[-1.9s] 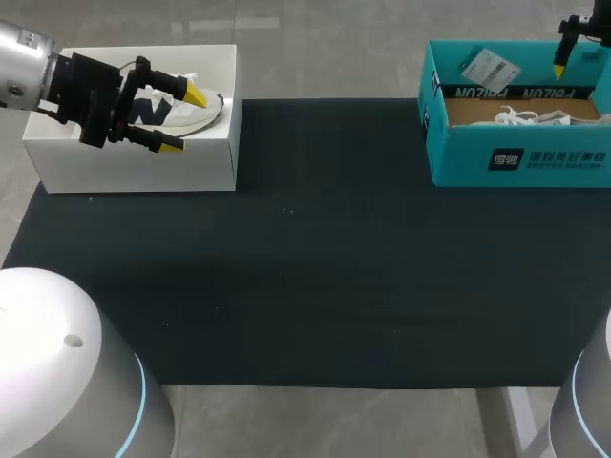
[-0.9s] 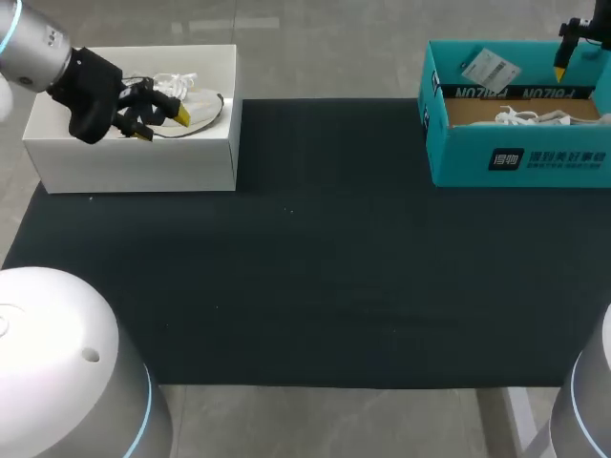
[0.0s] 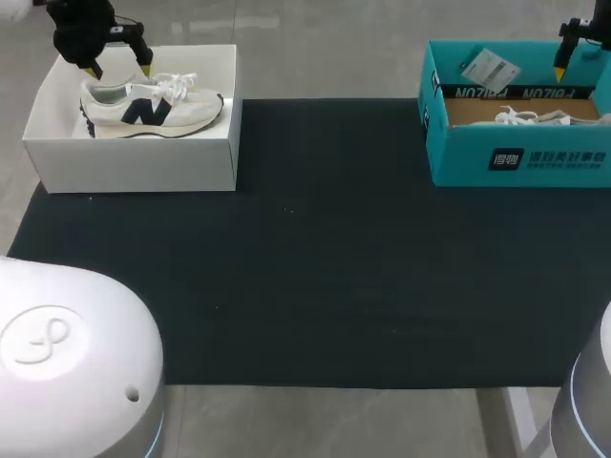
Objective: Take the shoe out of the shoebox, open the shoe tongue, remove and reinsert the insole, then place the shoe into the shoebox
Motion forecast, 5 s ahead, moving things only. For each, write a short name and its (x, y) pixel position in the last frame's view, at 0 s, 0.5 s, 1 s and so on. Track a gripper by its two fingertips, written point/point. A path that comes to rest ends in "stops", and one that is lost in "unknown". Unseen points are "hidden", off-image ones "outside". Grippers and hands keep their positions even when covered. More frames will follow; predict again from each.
robot's left gripper: (147, 76)/(103, 79) (151, 71)/(106, 75) (133, 70)/(87, 71) (109, 72)/(65, 73) (101, 73)/(72, 74) (87, 81)/(73, 81) (88, 91)/(70, 90) (91, 96)/(74, 96) (94, 105)/(77, 105) (94, 111)/(83, 111) (87, 109)/(82, 109)

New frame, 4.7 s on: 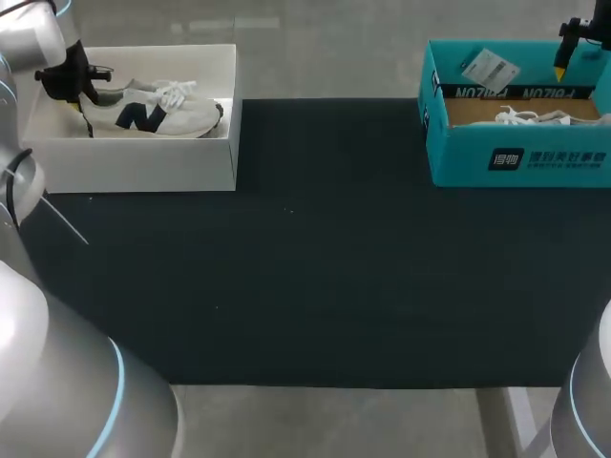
white sneaker with black logo: (150, 113) (150, 90) (151, 67) (151, 34) (119, 5) (117, 4) (111, 3) (177, 3) (204, 15) (226, 40) (245, 59)
robot's left gripper: (91, 112)/(84, 112) (86, 101)/(81, 102) (85, 75)/(80, 75) (84, 44)/(79, 44) outside outside outside outside (124, 17)/(118, 17) (140, 39)/(134, 38) (176, 63)/(170, 62)

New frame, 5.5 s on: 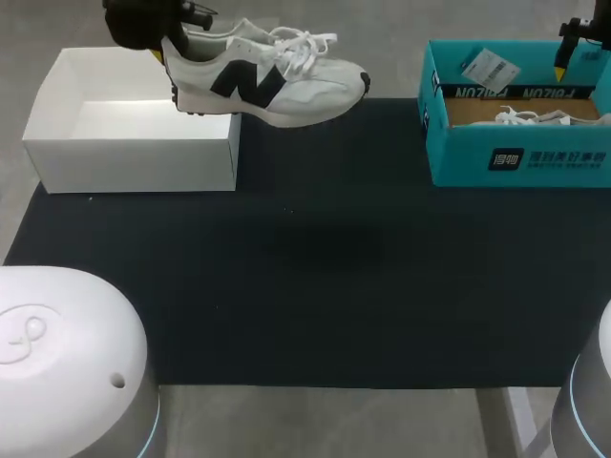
white sneaker with black logo: (264, 77) (277, 87) (305, 152) (327, 186) (347, 206) (360, 220) (366, 238) (373, 256) (376, 267) stops
robot's left gripper: (175, 64)/(169, 63) (184, 75)/(177, 74) (211, 141)/(204, 140) (234, 187)/(228, 187) (257, 208)/(250, 209) (273, 224)/(267, 224) (277, 255)/(270, 255) (290, 271)/(284, 271) (295, 266)/(289, 266) (306, 269)/(290, 268) (323, 246)/(275, 256)

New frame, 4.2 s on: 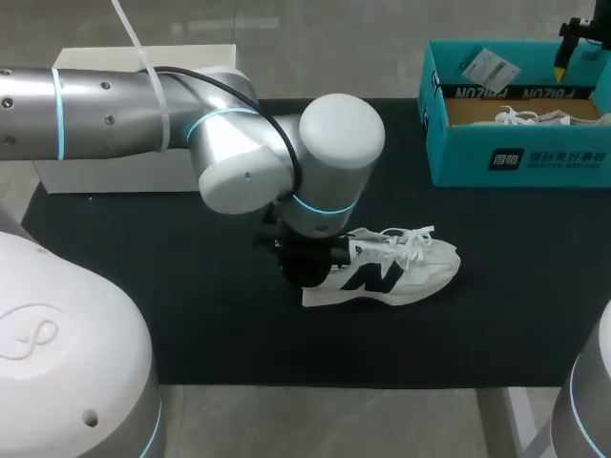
robot's left gripper: (295, 269)/(289, 269) (316, 261)/(284, 261) (317, 234)/(270, 253) (313, 221)/(268, 248) (301, 201)/(268, 241) (272, 209)/(257, 252) (267, 210)/(273, 247) (259, 230)/(269, 269) (283, 242)/(288, 280) (297, 253)/(304, 291) (309, 259)/(322, 295)

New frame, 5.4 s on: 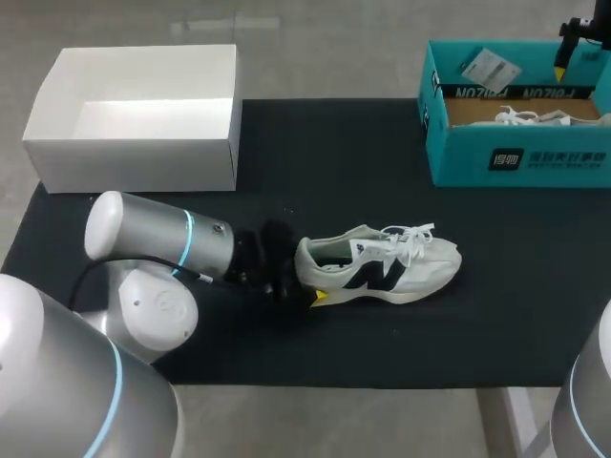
robot's left gripper: (313, 264)/(326, 297) (310, 253)/(319, 286) (309, 251)/(314, 283) stops
robot's right gripper: (560, 80)/(609, 91) (560, 80)/(609, 91) (560, 80)/(609, 91) (560, 80)/(609, 91) (558, 84)/(607, 94) (503, 95)/(553, 104) (454, 120)/(504, 130) (409, 150)/(458, 162) (405, 151)/(454, 163) (382, 168)/(429, 180) (354, 194)/(403, 198)

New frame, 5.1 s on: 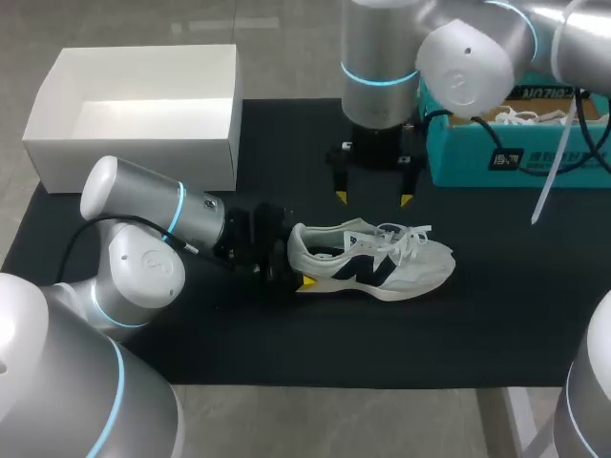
robot's right gripper: (348, 200)/(398, 203) (334, 231)/(384, 232) (337, 242)/(386, 240) (334, 250)/(382, 247) (352, 252)/(393, 250) (378, 246)/(384, 246) (396, 238)/(397, 238) (433, 241)/(435, 241) (448, 260)/(450, 260) (436, 256)/(466, 263) (406, 227)/(455, 234)

